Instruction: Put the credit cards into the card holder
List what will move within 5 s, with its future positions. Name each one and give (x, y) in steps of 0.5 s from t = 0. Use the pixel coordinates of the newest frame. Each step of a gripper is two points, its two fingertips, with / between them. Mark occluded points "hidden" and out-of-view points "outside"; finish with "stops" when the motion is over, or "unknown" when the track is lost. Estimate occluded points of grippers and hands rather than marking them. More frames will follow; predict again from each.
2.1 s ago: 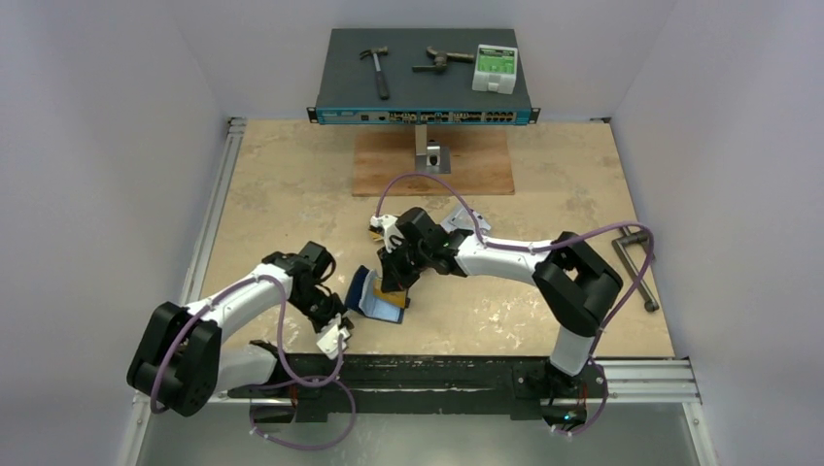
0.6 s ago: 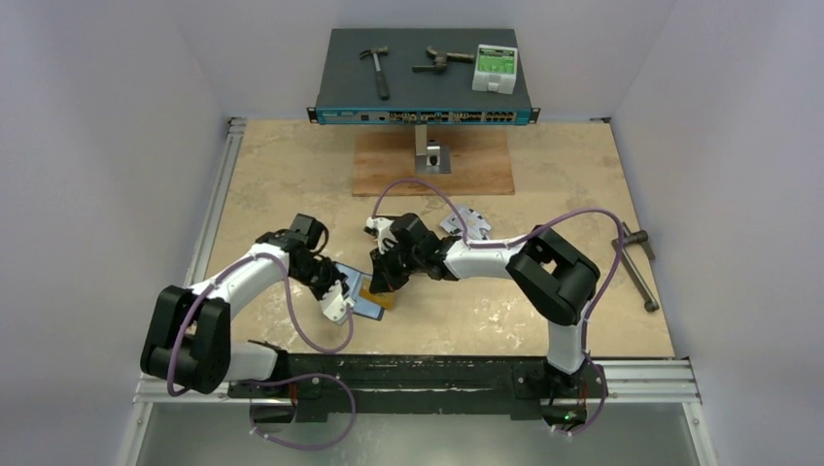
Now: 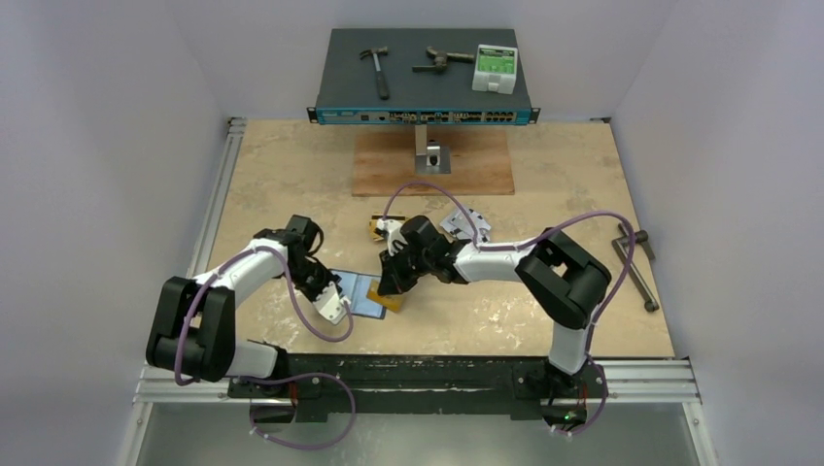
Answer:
blue card holder: (358, 295) (373, 299) (405, 304) (422, 304) (424, 305) (416, 310) (412, 313) (414, 310) (417, 306) (421, 304) (431, 302)
gold credit card: (385, 296) (405, 302) (436, 305) (434, 292) (420, 299) (412, 304) (413, 305) (417, 302) (421, 299) (426, 297) (428, 302)
robot's left gripper: (334, 292)/(333, 292) (352, 307)/(351, 308) (388, 312)/(387, 313) (403, 315)/(403, 316) (398, 308)/(397, 309) (387, 296)/(384, 299) (404, 265)/(379, 288) (370, 228)/(371, 270) (382, 297)/(383, 298) (388, 304)/(389, 304) (407, 306)/(408, 306)
robot's right gripper: (381, 291)/(382, 290) (400, 296)/(401, 295) (431, 300)/(433, 299) (431, 282)/(433, 282) (411, 293)/(412, 292) (406, 298)/(408, 297) (406, 299)/(407, 298) (406, 299)/(407, 298) (409, 292)/(411, 292) (422, 289)/(424, 289) (422, 293)/(424, 293)

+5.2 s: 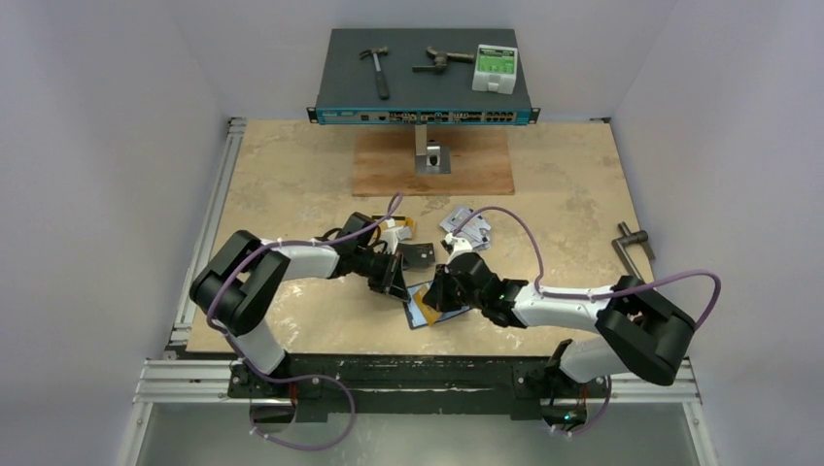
gold credit card: (429, 305) (432, 306) (437, 303) (450, 298) (448, 295) (443, 297) stops
robot's right gripper: (424, 299)/(426, 299) (424, 300)/(425, 299) (437, 288)/(438, 288) (446, 291)/(448, 292) (446, 288)/(447, 288) (441, 289)/(442, 289) (441, 294)/(442, 295) (437, 295)/(438, 295) (442, 297)/(443, 297) (440, 296)/(441, 297) (431, 290)/(441, 291)

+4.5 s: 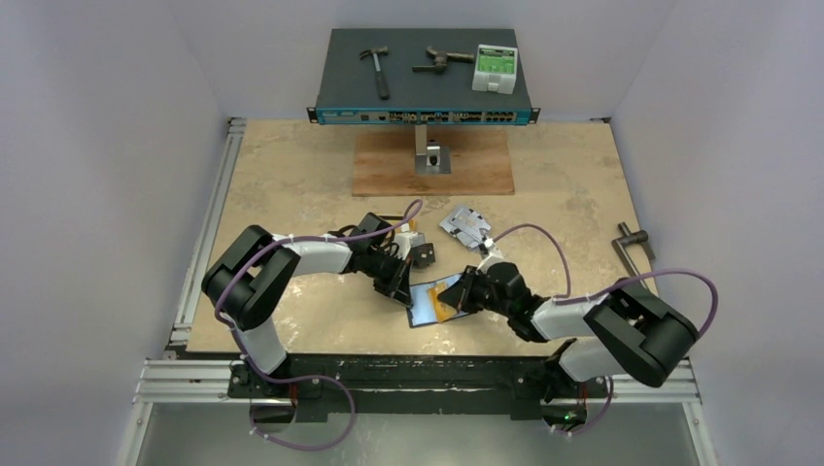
robot's right gripper: (439, 296)/(440, 296) (432, 290)/(442, 291) (429, 294)/(445, 293) (443, 299)/(463, 298) (451, 320)/(453, 319) (445, 324)/(447, 323) (439, 320)/(441, 320) (429, 316)/(435, 315) (440, 293)/(455, 292) (442, 302)/(457, 301) (440, 301)/(453, 300)

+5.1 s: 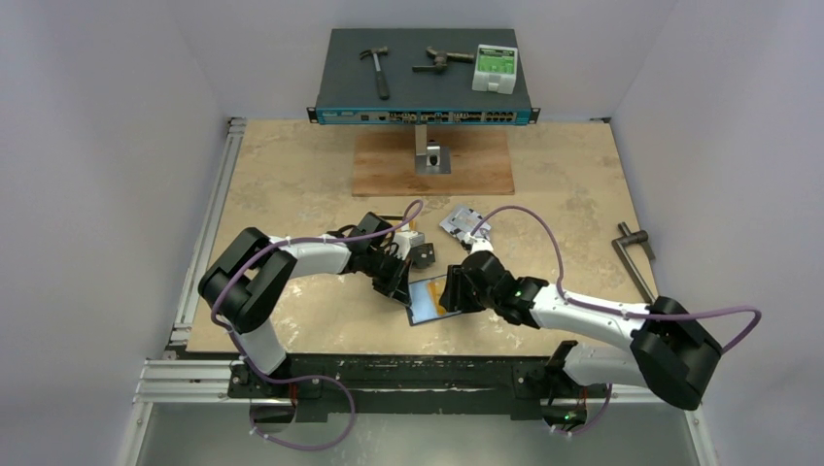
gold credit card: (439, 297) (439, 297) (438, 297) (438, 297) (433, 299) (429, 301) (427, 301) (425, 301) stops
robot's right gripper: (441, 301)/(456, 300) (441, 300)/(458, 299) (443, 304)/(459, 302) (442, 302)/(457, 301) (437, 302)/(451, 300) (429, 304)/(442, 303) (421, 302)/(434, 301) (430, 308)/(443, 307) (426, 302)/(442, 300) (420, 301)/(436, 299) (417, 298)/(432, 296)

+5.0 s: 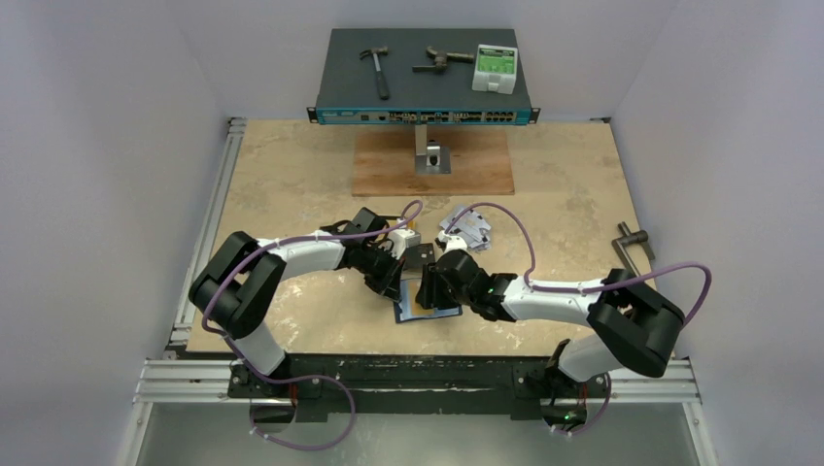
robot's right gripper: (417, 298)/(432, 296) (430, 303)/(446, 302) (438, 303)/(453, 301) (443, 290)/(466, 288) (447, 294)/(469, 291) (466, 291)/(468, 291) (474, 293)/(487, 293) (458, 273)/(462, 274) (443, 288)/(447, 289) stops

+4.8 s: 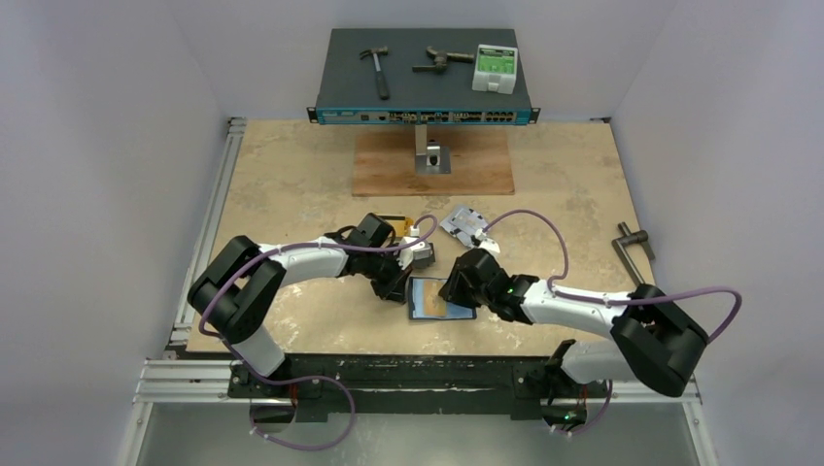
robot's left gripper: (405, 300)/(406, 301) (406, 299)/(407, 300) (403, 299)/(404, 300) (404, 296)/(404, 297) (405, 297)/(406, 298) (405, 297)/(406, 298) (405, 300)/(405, 301) (403, 288)/(404, 291) (380, 246)/(381, 248) (384, 244)/(385, 245) (387, 240)/(390, 245)
robot's right gripper: (440, 292)/(448, 294) (436, 291)/(445, 293) (434, 289)/(446, 292) (433, 290)/(445, 293) (426, 293)/(438, 296) (423, 294)/(435, 296) (423, 292)/(437, 294) (433, 281)/(451, 284) (425, 252)/(448, 257) (416, 248)/(443, 252) (417, 252)/(441, 256)

